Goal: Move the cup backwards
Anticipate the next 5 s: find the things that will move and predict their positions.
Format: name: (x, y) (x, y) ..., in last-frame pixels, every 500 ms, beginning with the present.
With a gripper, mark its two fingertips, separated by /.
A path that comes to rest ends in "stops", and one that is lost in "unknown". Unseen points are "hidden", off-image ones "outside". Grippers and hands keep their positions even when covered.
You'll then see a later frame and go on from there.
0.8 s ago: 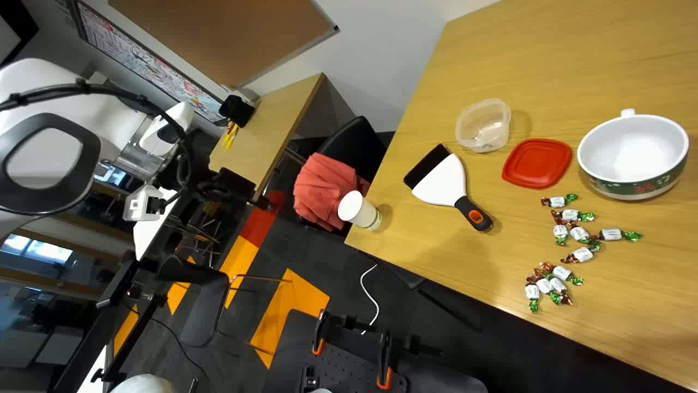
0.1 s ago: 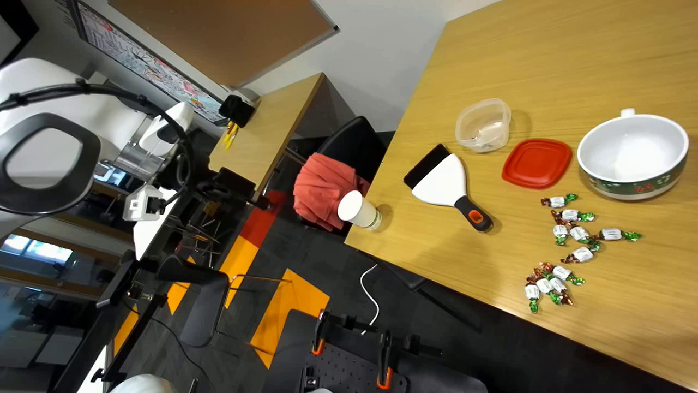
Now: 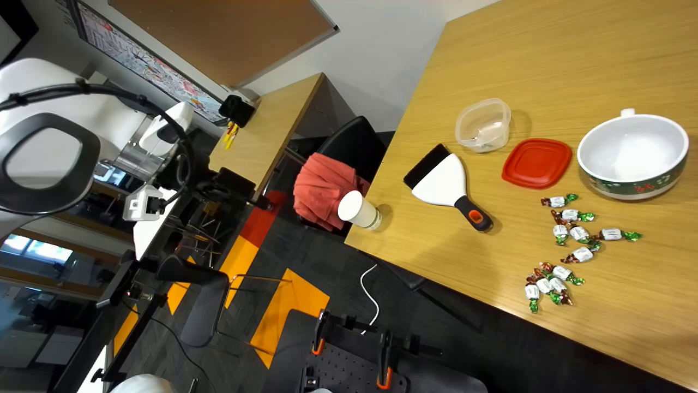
white paper cup: (359, 211) (359, 211) (359, 211) (359, 211) (359, 211) (359, 211) (359, 211) (359, 211) (358, 208) (353, 189) (351, 135)
gripper: (267, 203)/(245, 206) (275, 182)/(253, 187) (282, 183)/(259, 187) (324, 185)/(300, 187) (354, 211)/(330, 210) (354, 210)/(330, 210) (363, 208)/(340, 206) (371, 208)/(351, 204) (371, 208)/(363, 206) (360, 191)/(360, 191) (358, 135)/(358, 135)

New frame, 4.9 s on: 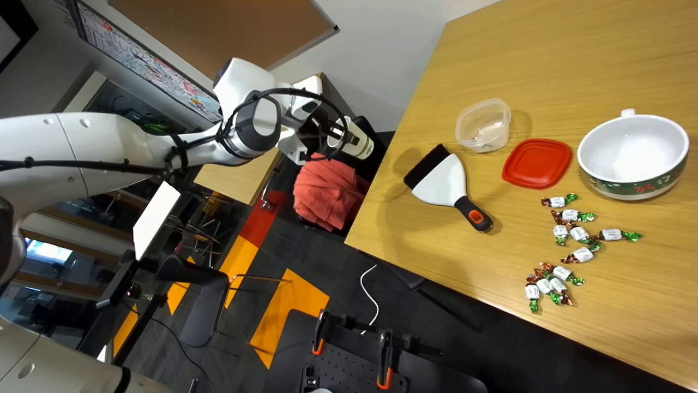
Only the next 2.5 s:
white paper cup: (350, 138) (359, 121) (372, 116) (384, 112) (394, 117) (403, 123)
gripper: (356, 141)/(356, 141) (366, 123)/(365, 123) (379, 122)/(379, 122) (391, 117)/(391, 117) (400, 120)/(400, 119) (409, 128)/(408, 126)

